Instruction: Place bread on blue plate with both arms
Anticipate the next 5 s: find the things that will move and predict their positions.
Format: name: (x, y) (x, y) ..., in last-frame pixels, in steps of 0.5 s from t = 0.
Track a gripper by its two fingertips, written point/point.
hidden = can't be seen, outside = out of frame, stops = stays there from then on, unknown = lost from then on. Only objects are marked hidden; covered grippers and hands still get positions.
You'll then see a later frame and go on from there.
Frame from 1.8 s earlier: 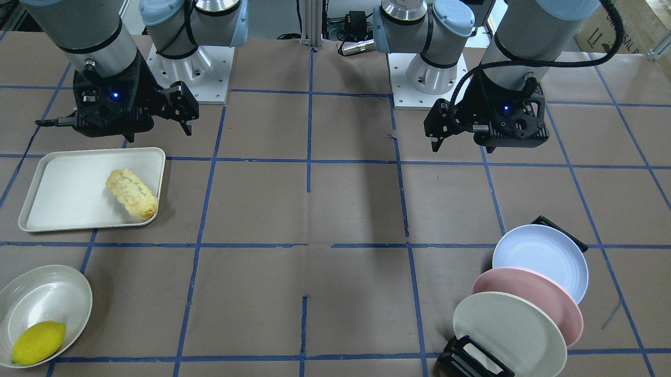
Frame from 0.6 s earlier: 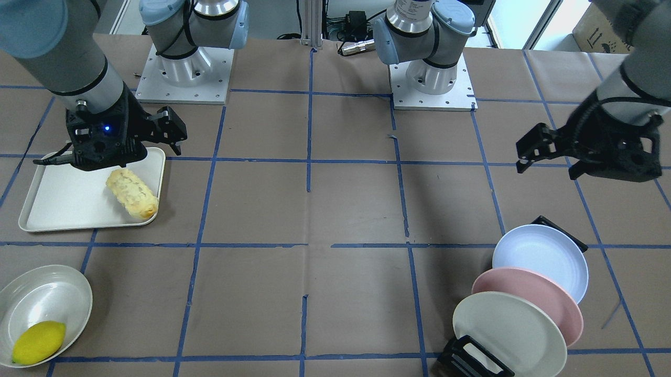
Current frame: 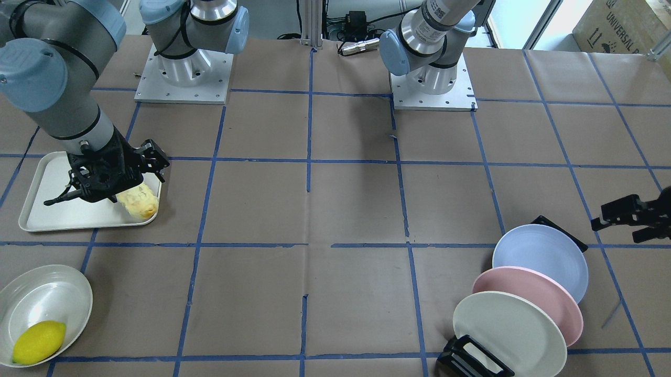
yellow bread: (132, 194) (132, 194) (132, 194) (132, 194) (132, 194) (128, 195) (120, 197) (112, 200) (119, 194) (129, 188) (145, 182)
blue plate: (541, 264) (541, 264) (541, 264) (544, 261) (549, 255) (525, 233) (476, 212) (426, 190) (383, 206) (342, 229) (310, 246)
robot's left gripper: (629, 237)/(591, 226) (618, 274)/(586, 263) (590, 278)/(564, 268) (575, 271)/(564, 268) (585, 264)/(582, 264) (595, 231)/(593, 230) (548, 189)/(546, 188) (470, 185)/(467, 184) (402, 205)/(399, 205) (364, 236)/(361, 235) (348, 246)/(345, 245)
robot's right gripper: (162, 180)/(118, 198) (145, 193)/(105, 212) (153, 189)/(115, 207) (150, 189)/(112, 206) (150, 190)/(114, 207) (154, 190)/(119, 206) (144, 197)/(128, 204) (124, 199)/(118, 201) (113, 192)/(108, 194) (132, 181)/(126, 183) (149, 178)/(143, 179)

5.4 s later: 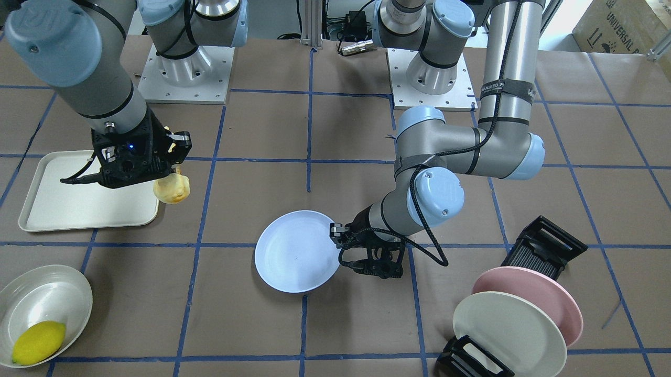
yellow bread: (167, 180) (176, 179) (218, 204) (256, 230) (286, 253) (291, 258) stops
robot's left gripper: (343, 245)/(338, 245) (389, 246)/(359, 243) (446, 204)/(401, 200) (469, 165)/(420, 161) (474, 150)/(424, 148) stops
robot's right gripper: (173, 174)/(167, 175) (183, 173)/(177, 174) (216, 188)/(210, 190) (271, 237)/(264, 239) (298, 254)/(287, 258) (307, 258)/(285, 265) (313, 256)/(273, 268) (291, 247)/(248, 258) (236, 199)/(186, 205) (220, 174)/(168, 179) (213, 162)/(162, 165)

